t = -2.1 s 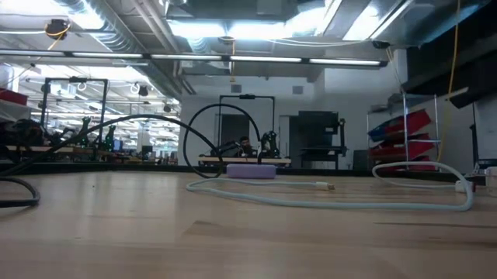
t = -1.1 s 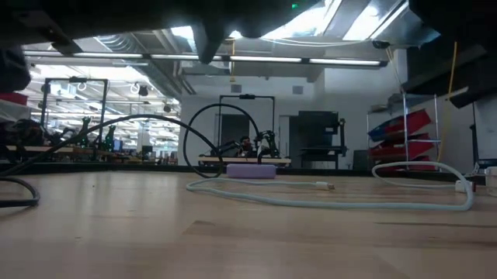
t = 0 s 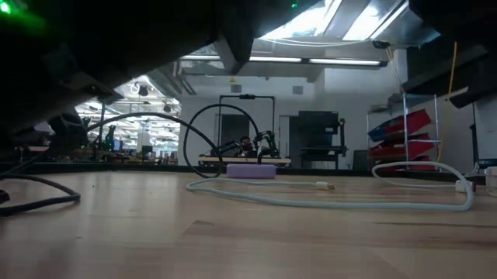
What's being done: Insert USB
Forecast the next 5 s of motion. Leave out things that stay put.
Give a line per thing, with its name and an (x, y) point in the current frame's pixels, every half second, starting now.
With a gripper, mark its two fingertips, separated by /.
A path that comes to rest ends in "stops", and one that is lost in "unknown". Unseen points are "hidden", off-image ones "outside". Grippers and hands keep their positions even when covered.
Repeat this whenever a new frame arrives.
short black USB extension cable: (33, 195) (28, 195) (27, 193) (25, 191) (47, 177) (84, 157) (134, 157) (185, 158) (231, 163) (260, 181) (266, 185)
white USB cable: (348, 189) (348, 189) (348, 189) (348, 189) (348, 189) (348, 189) (356, 189) (365, 189) (374, 188) (386, 188) (388, 188)
robot's left gripper: outside outside outside outside outside outside outside outside outside (177, 71)/(168, 53) (234, 109)/(241, 104)
robot's right gripper: outside outside outside outside outside outside outside (4, 80)/(4, 80) (269, 147)/(270, 148) (301, 87)/(298, 99) (271, 112)/(273, 119)

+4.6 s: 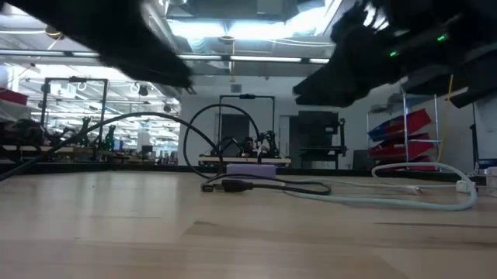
purple power bank: (252, 171) (254, 171) (257, 171) (259, 171) (261, 171) stops
robot's left gripper: (197, 81)/(198, 71) (234, 115)/(240, 112) (256, 155)/(260, 156) (251, 158)/(255, 162) (253, 167)/(257, 172) (251, 169)/(257, 173) (249, 171)/(255, 175) (249, 172)/(254, 176) (255, 160)/(259, 159) (260, 149)/(265, 147) (257, 156)/(261, 155)
robot's right gripper: (295, 92)/(296, 103) (272, 116)/(274, 124) (255, 144)/(253, 150) (269, 160)/(266, 162) (266, 161)/(263, 162) (271, 163)/(269, 163) (265, 156)/(264, 156) (263, 156)/(262, 156) (267, 157)/(266, 158) stops

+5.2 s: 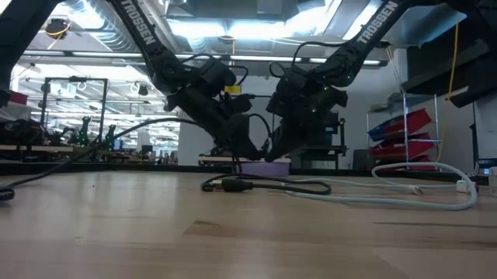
purple power bank: (262, 170) (259, 168) (257, 168) (256, 168) (256, 170) (256, 171) (257, 171) (257, 171) (256, 171) stops
robot's left gripper: (254, 158)/(259, 158) (252, 161)/(256, 160) (259, 157)/(262, 155) (256, 162)/(258, 159) (254, 176)/(257, 174) (255, 178)/(257, 176) (255, 179)/(257, 178) (255, 179)/(257, 178) (258, 171)/(259, 171) (275, 131)/(276, 128) (296, 59)/(300, 47)
robot's right gripper: (266, 159)/(265, 159) (260, 154)/(259, 155) (258, 154)/(257, 155) (256, 154)/(255, 154) (260, 159)/(259, 160) (260, 159)/(259, 159) (260, 150)/(260, 151) (260, 142)/(260, 142) (270, 137)/(269, 140) (301, 108)/(303, 116) (330, 78)/(323, 96)

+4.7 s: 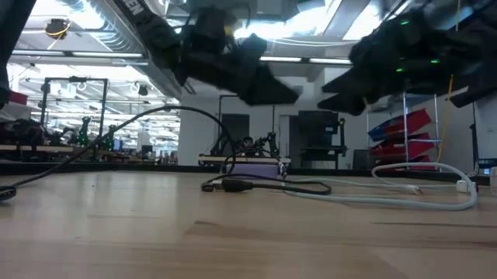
robot's left gripper: (296, 97)/(300, 92) (278, 57)/(280, 43) (260, 66)/(258, 50) (260, 65)/(258, 51) (259, 62)/(259, 62) (258, 62)/(258, 62) (183, 31)/(183, 31) (157, 37)/(157, 37) (140, 45)/(140, 45) (132, 61)/(132, 60) (133, 66)/(133, 66)
robot's right gripper: (320, 90)/(316, 106) (333, 56)/(322, 75) (331, 45)/(319, 64) (333, 46)/(320, 63) (327, 66)/(327, 67) (328, 65)/(328, 65) (358, 41)/(358, 41) (371, 57)/(371, 57) (382, 74)/(382, 74) (384, 82)/(384, 82) (384, 87)/(384, 87)

